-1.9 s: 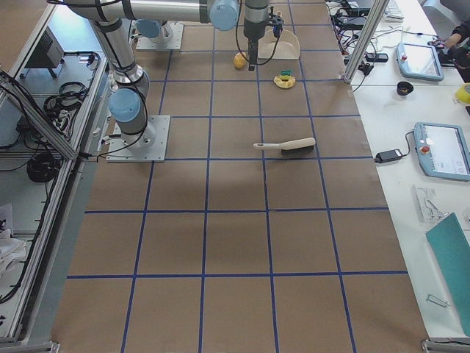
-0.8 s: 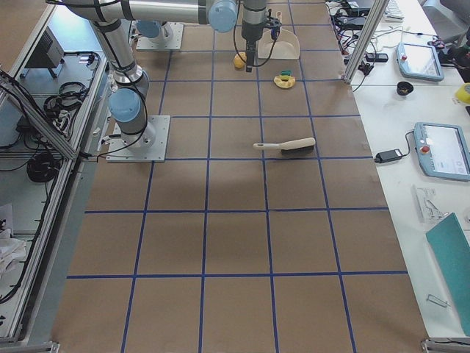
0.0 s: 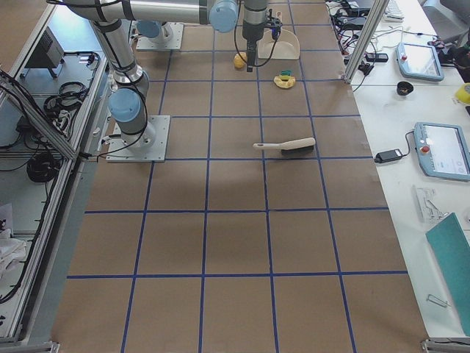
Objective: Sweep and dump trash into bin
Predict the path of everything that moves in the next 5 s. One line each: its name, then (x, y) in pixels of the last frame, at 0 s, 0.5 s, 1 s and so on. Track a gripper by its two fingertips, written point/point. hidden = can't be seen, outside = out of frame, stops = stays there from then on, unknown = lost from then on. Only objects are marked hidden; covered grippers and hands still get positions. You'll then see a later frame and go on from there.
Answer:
robot's left gripper: outside/(257, 9) outside/(261, 3) outside/(268, 0) outside/(273, 5) (270, 1)/(285, 4) (279, 5)/(294, 7) (279, 11)/(293, 13) (276, 18)/(290, 20) (272, 22)/(285, 24) (274, 24)/(284, 25) (277, 25)/(282, 25)
robot's right gripper: (250, 58)/(250, 72) (253, 57)/(252, 71) (256, 59)/(257, 73) (263, 68)/(264, 83) (268, 86)/(271, 102) (266, 104)/(271, 121) (259, 125)/(265, 141) (261, 136)/(269, 151) (255, 140)/(261, 155) (257, 140)/(263, 154) (261, 142)/(267, 156)

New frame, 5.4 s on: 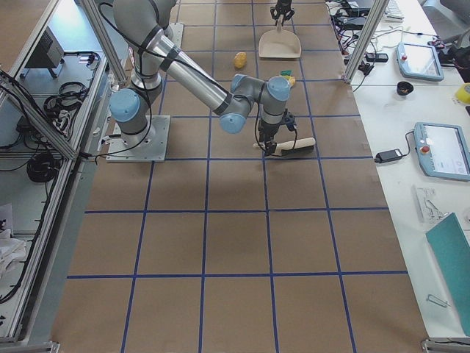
beige hand brush with dark bristles: (288, 146) (288, 146) (288, 146) (288, 145) (289, 138) (291, 130) (289, 110) (286, 90) (284, 83) (282, 80) (280, 77)
beige dustpan: (280, 42) (280, 40) (280, 38) (279, 38) (283, 43) (287, 48) (286, 51) (286, 55) stops
robot's left gripper: (276, 26)/(282, 26) (277, 25)/(282, 26) (277, 22)/(282, 22) (276, 19)/(281, 20) (280, 22)/(285, 22) (283, 28)/(289, 28) (283, 32)/(288, 33) stops
robot's right gripper: (261, 142)/(266, 156) (261, 144)/(266, 155) (262, 145)/(265, 154) (263, 148)/(264, 152) (264, 144)/(266, 149) (264, 130)/(265, 135) (264, 113)/(264, 117) (261, 90)/(262, 94) (258, 79)/(259, 83) (257, 81)/(257, 84) (257, 76)/(257, 80)

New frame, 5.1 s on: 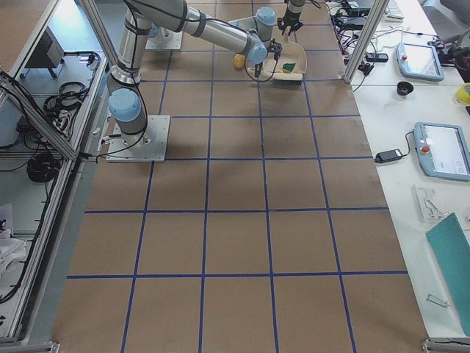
beige hand brush with dark bristles: (279, 76) (276, 69) (274, 61) (276, 57) (282, 55) (283, 55) (270, 59) (257, 63) (246, 65) (241, 62) (236, 60)
beige dustpan: (285, 56) (285, 56) (285, 56) (285, 52) (286, 45) (284, 39) (273, 35) (262, 32) (252, 29) (248, 33) (243, 37)
green and yellow sponge: (289, 68) (289, 62) (289, 56) (289, 51) (290, 44) (288, 39) (276, 35) (264, 31) (254, 29) (250, 32) (246, 35)
curved yellow croissant: (283, 74) (283, 68) (283, 63) (283, 57) (284, 49) (282, 43) (271, 40) (260, 37) (250, 35) (246, 38) (243, 41)
robot's left gripper: (283, 35)/(288, 35) (283, 35)/(288, 35) (283, 35)/(288, 36) (283, 35)/(289, 35) (285, 27)/(291, 28) (283, 20)/(289, 20) (272, 16)/(277, 17) (258, 11)/(263, 11) (245, 12)/(250, 12) (238, 18)/(243, 19) (237, 20)/(242, 21)
robot's right gripper: (257, 73)/(256, 77) (254, 64)/(253, 67) (250, 56)/(249, 59) (255, 52)/(255, 56) (262, 49)/(261, 53) (262, 55)/(261, 59) (246, 67)/(245, 71) (231, 62)/(230, 66) (222, 58)/(221, 61) (214, 55)/(213, 58) (209, 57)/(208, 60)

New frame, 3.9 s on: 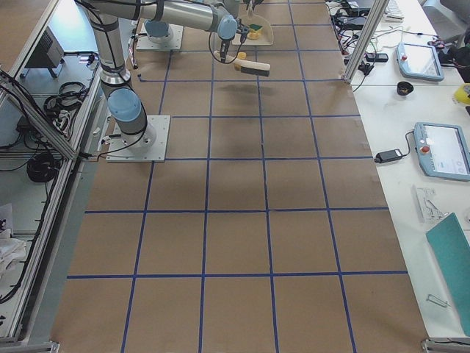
beige hand brush with dark bristles: (247, 65) (242, 63) (237, 60) (232, 58) (234, 53) (235, 49) (237, 45) (236, 42) (236, 38) (244, 39) (261, 48)
beige dustpan: (253, 29) (249, 32) (244, 36) (240, 40) (240, 42) (241, 44) (242, 46) (243, 46) (244, 43) (246, 31) (248, 12)
green and yellow sponge: (255, 28) (251, 31) (247, 35) (243, 38) (244, 40) (245, 42) (247, 43) hidden hidden hidden hidden
curved yellow croissant: (251, 35) (247, 37) (243, 40) (240, 43) (241, 43) (242, 42) (244, 42) hidden hidden hidden hidden
orange-yellow potato-shaped lump: (239, 60) (240, 57) (241, 55) (242, 52) (242, 51) (242, 51) (242, 50) (242, 50) (242, 47) (243, 43) hidden
robot's left gripper: (248, 10)/(253, 11) (239, 17)/(244, 18) (237, 20)/(242, 20) (236, 20)/(242, 21) (237, 23)/(243, 23) (238, 25)/(244, 25) (240, 27)/(245, 27) (243, 27)/(248, 28) (244, 25)/(249, 26) (248, 14)/(253, 15) outside
robot's right gripper: (224, 59)/(223, 62) (215, 56)/(214, 59) (210, 56)/(209, 59) (211, 53)/(211, 56) (214, 46)/(213, 49) (215, 38)/(214, 41) (215, 39)/(215, 42) (215, 39)/(215, 42) (212, 32)/(211, 35) (218, 33)/(217, 36) (237, 44)/(236, 47)

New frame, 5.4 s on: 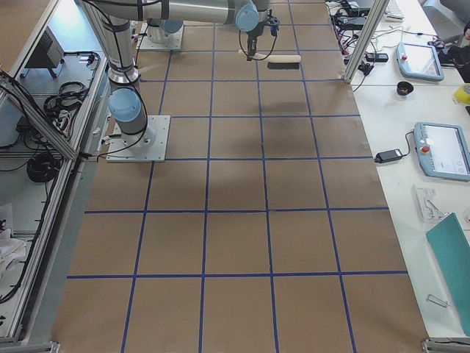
beige hand brush with dark bristles: (274, 60) (282, 82) (290, 105) (294, 127) (285, 142) (287, 143) stops
robot's right gripper: (249, 58)/(249, 61) (257, 77)/(257, 81) (267, 99)/(267, 104) (269, 123)/(269, 128) (259, 139)/(260, 144) (260, 142)/(261, 147) (263, 141)/(263, 146) (262, 144)/(262, 149) stops

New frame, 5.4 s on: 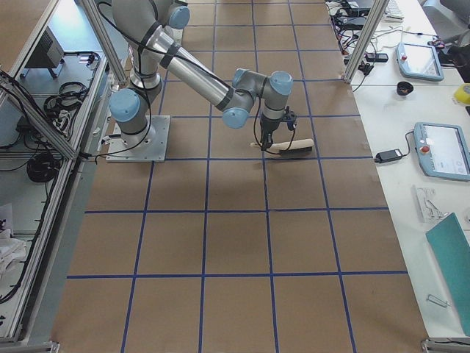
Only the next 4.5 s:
beige dustpan: hidden hidden hidden hidden hidden hidden (295, 22) (297, 33) (290, 38) (283, 43)
robot's left gripper: outside outside outside outside outside outside (287, 7)/(292, 7) (289, 17)/(294, 17) (284, 22)/(289, 22) (280, 22)/(285, 23)
robot's right gripper: (262, 144)/(263, 151) (264, 142)/(265, 152) (270, 137)/(272, 152) (271, 127)/(273, 143) (276, 105)/(278, 121) (276, 80)/(280, 95) (269, 61)/(274, 76) (260, 53)/(266, 68) (257, 51)/(262, 67) (256, 50)/(261, 65)

